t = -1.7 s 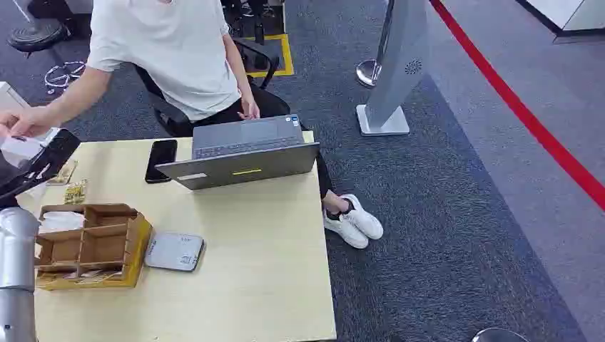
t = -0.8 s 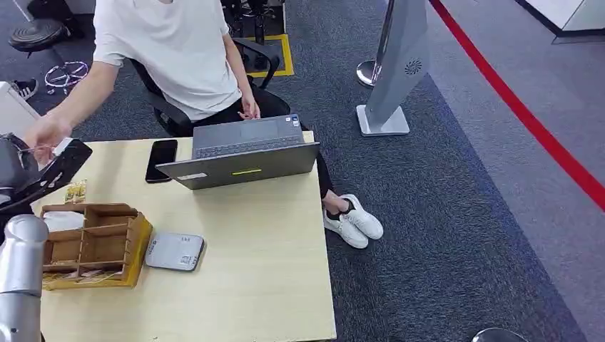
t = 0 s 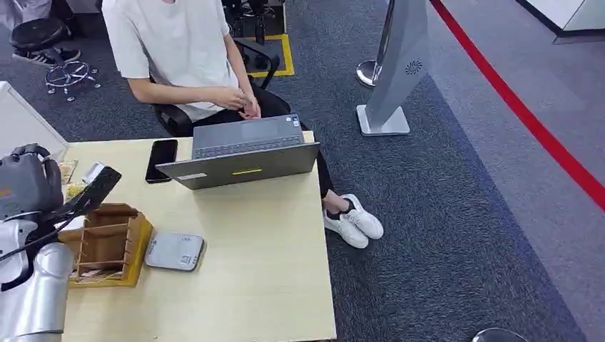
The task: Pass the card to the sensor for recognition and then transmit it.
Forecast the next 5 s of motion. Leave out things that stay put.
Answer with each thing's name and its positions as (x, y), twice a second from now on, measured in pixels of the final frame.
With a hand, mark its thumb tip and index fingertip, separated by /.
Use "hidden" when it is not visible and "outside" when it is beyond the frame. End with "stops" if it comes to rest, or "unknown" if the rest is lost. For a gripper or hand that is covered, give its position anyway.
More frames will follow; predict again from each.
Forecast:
small white card: hidden hidden (131, 190) (152, 207) (173, 224) (186, 236) (189, 242) (167, 204) (133, 149) (85, 90) (134, 78)
robot hand: (54, 168)/(42, 151) (93, 180)/(82, 171) (128, 192)/(119, 189) (149, 206)/(145, 201) (171, 221)/(171, 213) (184, 231)/(187, 221) (190, 238)/(194, 227) (167, 204)/(167, 194) (133, 154)/(126, 146) (85, 96)/(75, 85) (87, 101)/(72, 66)
human hand on the left: (247, 96)/(250, 104) (250, 101)/(253, 109) (253, 104)/(255, 112) (253, 104)/(254, 112) (252, 104)/(253, 112) (251, 104)/(252, 112) (252, 104)/(253, 112) (242, 90)/(246, 96) (204, 79)/(210, 87) (87, 87)/(94, 106) (129, 72)/(136, 81)
human hand on the right: (242, 112)/(251, 118) (247, 108)/(254, 118) (251, 104)/(255, 117) (251, 104)/(255, 117) (251, 104)/(254, 117) (251, 104)/(254, 117) (251, 104)/(254, 117) (247, 109)/(254, 118) (243, 114)/(253, 119) stops

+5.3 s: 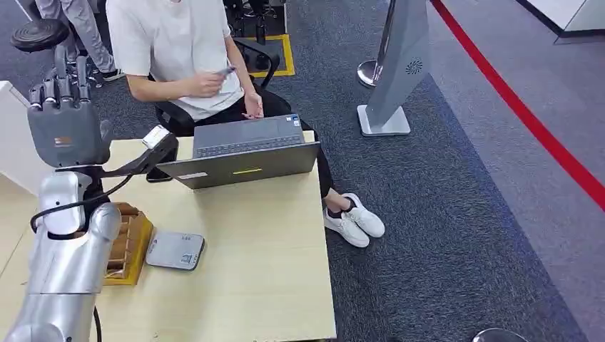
small white card: (223, 73) (248, 111) (248, 110) (248, 110) (248, 109) (249, 109) (244, 107) hidden hidden hidden hidden
robot hand: (106, 123)/(82, 57) (138, 213)/(131, 159) (128, 248)/(125, 193) (118, 284)/(119, 227) (108, 312)/(111, 254) (98, 310)/(98, 251) (90, 307)/(85, 248) (92, 302)/(83, 243) (92, 298)/(82, 249) (90, 285)/(85, 268) (87, 282)/(85, 269)
human hand on the left: (220, 75)/(224, 79) (243, 101)/(245, 110) (242, 102)/(243, 111) (240, 103)/(241, 112) (240, 103)/(240, 113) (245, 100)/(244, 114) stops
human hand on the right: (243, 114)/(253, 119) (249, 106)/(254, 117) (249, 105)/(255, 117) (249, 104)/(255, 116) (249, 104)/(255, 116) (250, 104)/(253, 116) (247, 105)/(248, 115) (245, 104)/(244, 114) stops

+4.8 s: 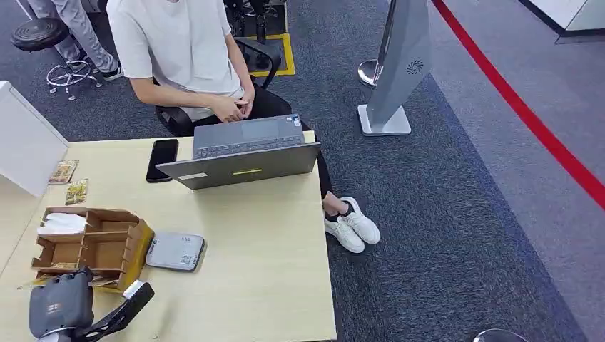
robot hand: (89, 282)/(87, 270) (85, 281)/(82, 268) (79, 277)/(76, 263) (70, 265)/(69, 247) (72, 257)/(71, 219) (78, 261)/(78, 208) (78, 271)/(84, 215) (78, 281)/(90, 222) (75, 286)/(91, 226) (75, 291)/(93, 230) (84, 296)/(101, 236)

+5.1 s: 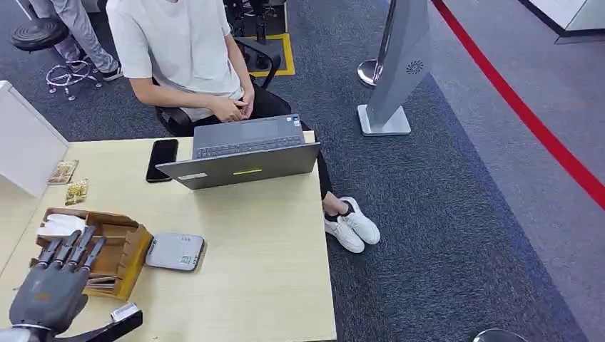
robot hand: (86, 298)/(103, 238) (102, 295)/(119, 239) (114, 280)/(121, 248) (115, 276)/(118, 253) (116, 272)/(114, 258) (69, 175)/(61, 157) (23, 77)/(9, 57) (38, 99)/(6, 62) (52, 121)/(4, 68) (43, 166)/(0, 180) outside
human hand on the left: (246, 102)/(243, 116) (246, 102)/(243, 116) (246, 102)/(243, 116) (246, 102)/(243, 116) (246, 102)/(243, 116) (144, 91)/(155, 111) (43, 80)/(66, 107) (117, 90)/(131, 110) (191, 101)/(195, 113) (249, 111)/(244, 116) (249, 109)/(247, 116)

